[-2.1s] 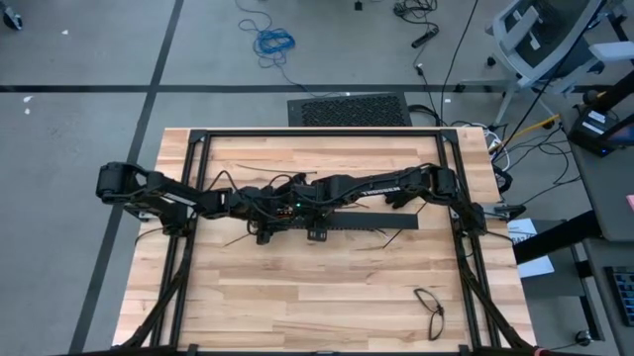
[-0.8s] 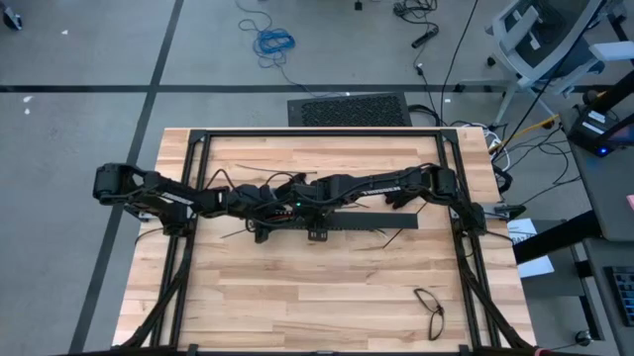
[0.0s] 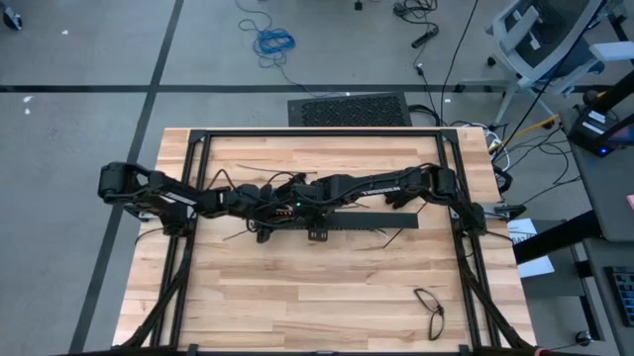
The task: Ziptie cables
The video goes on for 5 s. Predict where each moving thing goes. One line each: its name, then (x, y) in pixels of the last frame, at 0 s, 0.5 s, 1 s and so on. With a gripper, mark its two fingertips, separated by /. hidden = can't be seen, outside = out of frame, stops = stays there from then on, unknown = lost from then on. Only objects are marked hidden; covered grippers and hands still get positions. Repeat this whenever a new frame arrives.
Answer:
robot's right gripper: (312, 226)/(313, 211) (311, 223)/(313, 209) (311, 222)/(313, 208) (309, 222)/(310, 207) (301, 223)/(302, 208) (301, 223)/(302, 208) (302, 223)/(303, 208) (298, 222)/(300, 206) (301, 222)/(302, 202) (308, 221)/(310, 203) (309, 223)/(311, 205)

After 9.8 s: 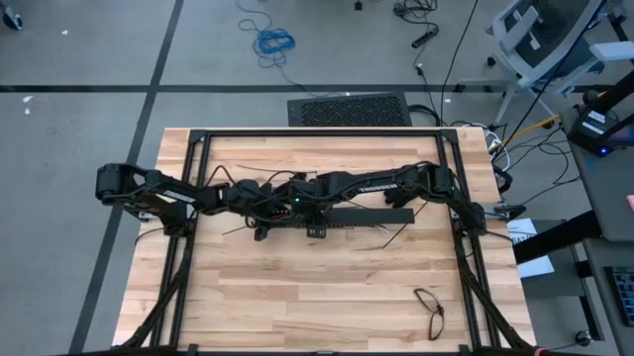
robot's left gripper: (288, 210)/(286, 225) (287, 211)/(286, 224) (287, 210)/(286, 223) (288, 209)/(287, 223) (286, 201)/(286, 224) (287, 195)/(287, 219) (283, 205)/(283, 229) (289, 209)/(288, 233) (288, 210)/(288, 232) (289, 209)/(289, 232) (286, 205)/(287, 227)

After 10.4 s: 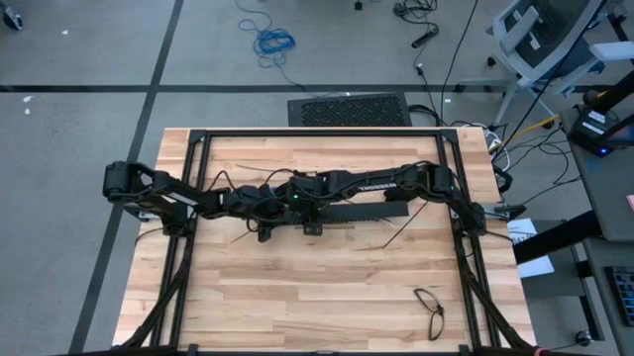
robot's left gripper: (287, 208)/(288, 222) (288, 209)/(288, 223) (288, 206)/(289, 224) (287, 200)/(289, 223) (290, 211)/(288, 235) (280, 203)/(282, 226) (280, 207)/(282, 229) (282, 206)/(285, 229) (282, 212)/(283, 235) (283, 208)/(285, 230) (284, 209)/(284, 230)

